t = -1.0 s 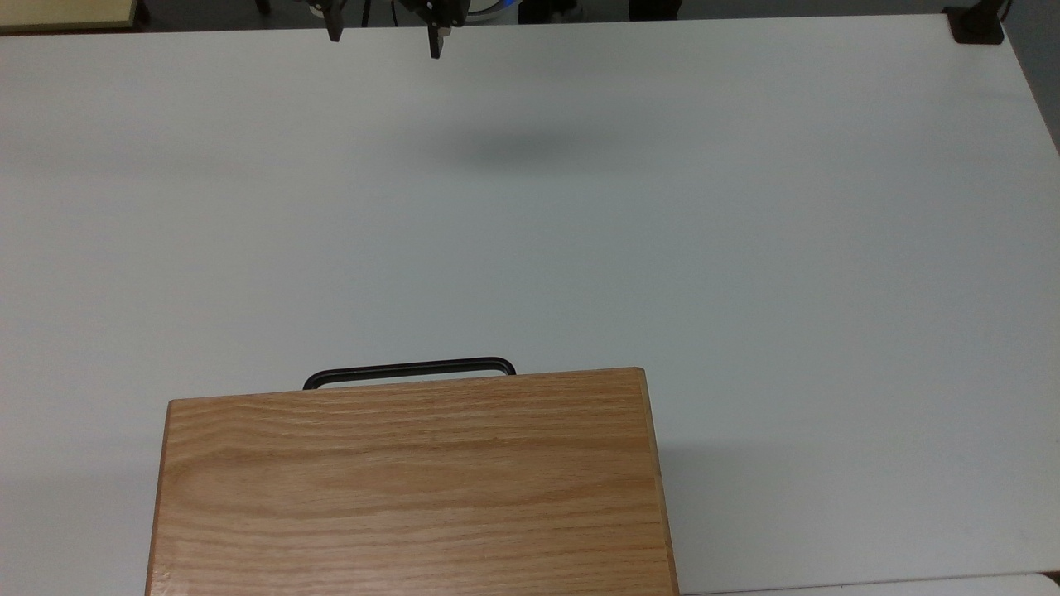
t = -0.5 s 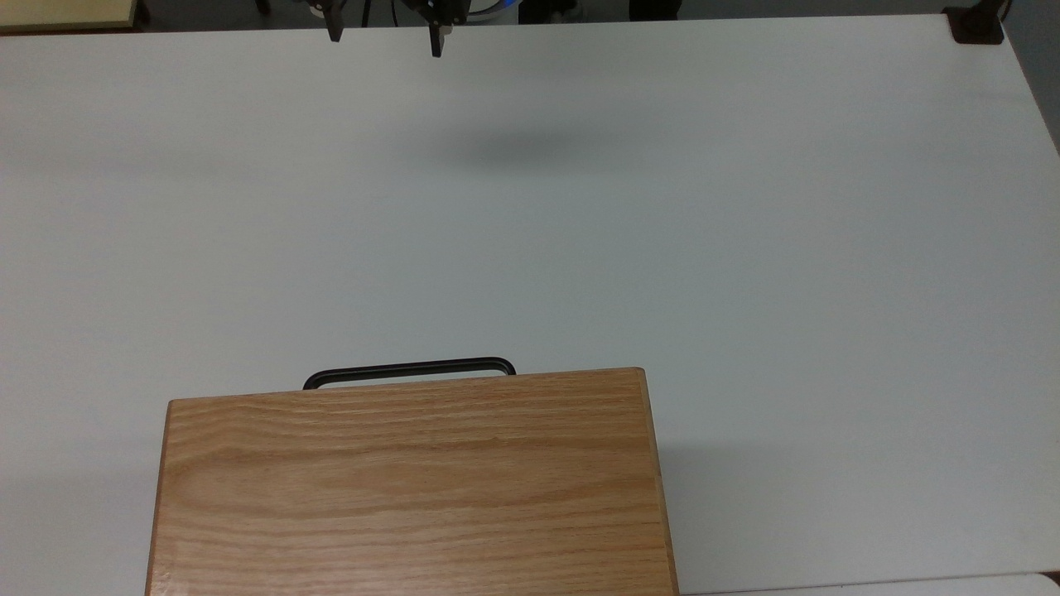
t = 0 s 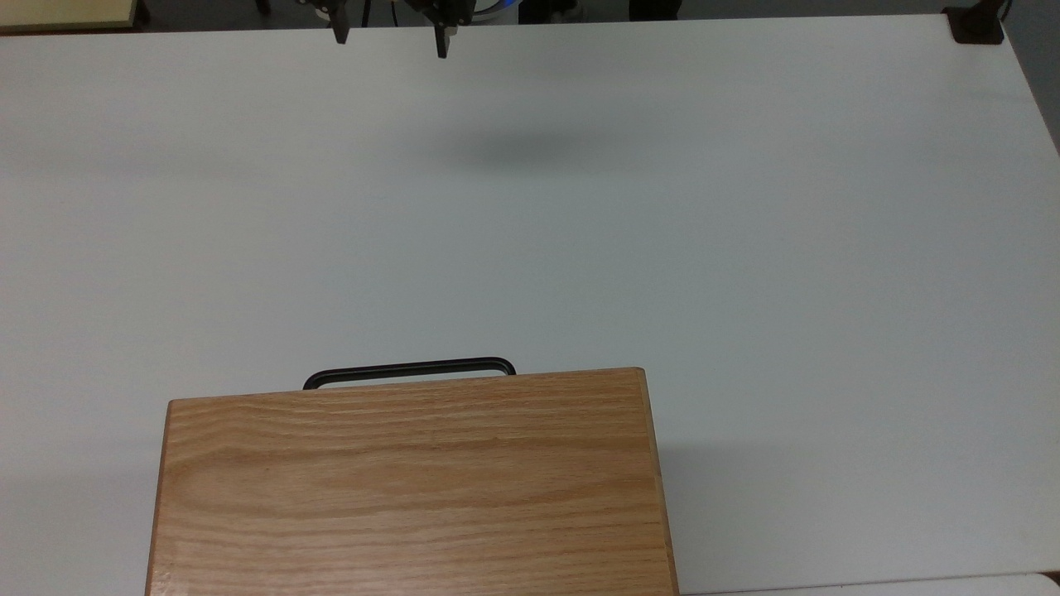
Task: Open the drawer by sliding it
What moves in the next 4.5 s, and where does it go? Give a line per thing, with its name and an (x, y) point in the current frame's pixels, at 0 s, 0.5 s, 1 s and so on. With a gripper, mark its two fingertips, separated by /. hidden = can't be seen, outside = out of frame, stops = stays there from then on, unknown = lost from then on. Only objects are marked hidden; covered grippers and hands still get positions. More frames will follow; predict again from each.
wooden drawer with black handle: (412, 513) (412, 513) (412, 513) (412, 513) (412, 513) (412, 513) (413, 475) (414, 398) (415, 309) (414, 273)
gripper: (350, 36)/(440, 49) (390, 89)/(458, 120) (401, 234)/(421, 281) (398, 297)/(403, 336) (432, 347)/(439, 378) (432, 369)/(435, 381) (431, 369)/(433, 377) (431, 274)/(434, 282) (433, 159)/(437, 166) (443, 125)/(453, 138)

